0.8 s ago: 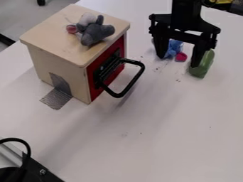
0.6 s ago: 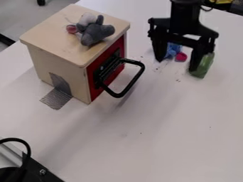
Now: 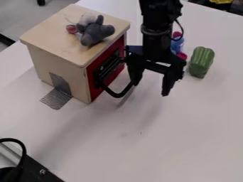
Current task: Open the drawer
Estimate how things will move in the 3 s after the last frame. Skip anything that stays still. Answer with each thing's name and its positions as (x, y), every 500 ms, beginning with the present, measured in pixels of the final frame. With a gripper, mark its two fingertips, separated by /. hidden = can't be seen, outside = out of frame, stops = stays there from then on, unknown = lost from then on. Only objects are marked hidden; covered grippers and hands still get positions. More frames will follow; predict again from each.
wooden drawer with red front and black handle: (90, 62) (90, 62) (90, 62) (93, 63) (113, 71) (118, 74) (123, 76)
black robot gripper: (135, 85)/(165, 96) (120, 86)/(146, 99) (116, 92)/(136, 106) (125, 97)/(135, 103) (149, 106)/(157, 110) (154, 106)/(167, 112) (159, 106)/(177, 114)

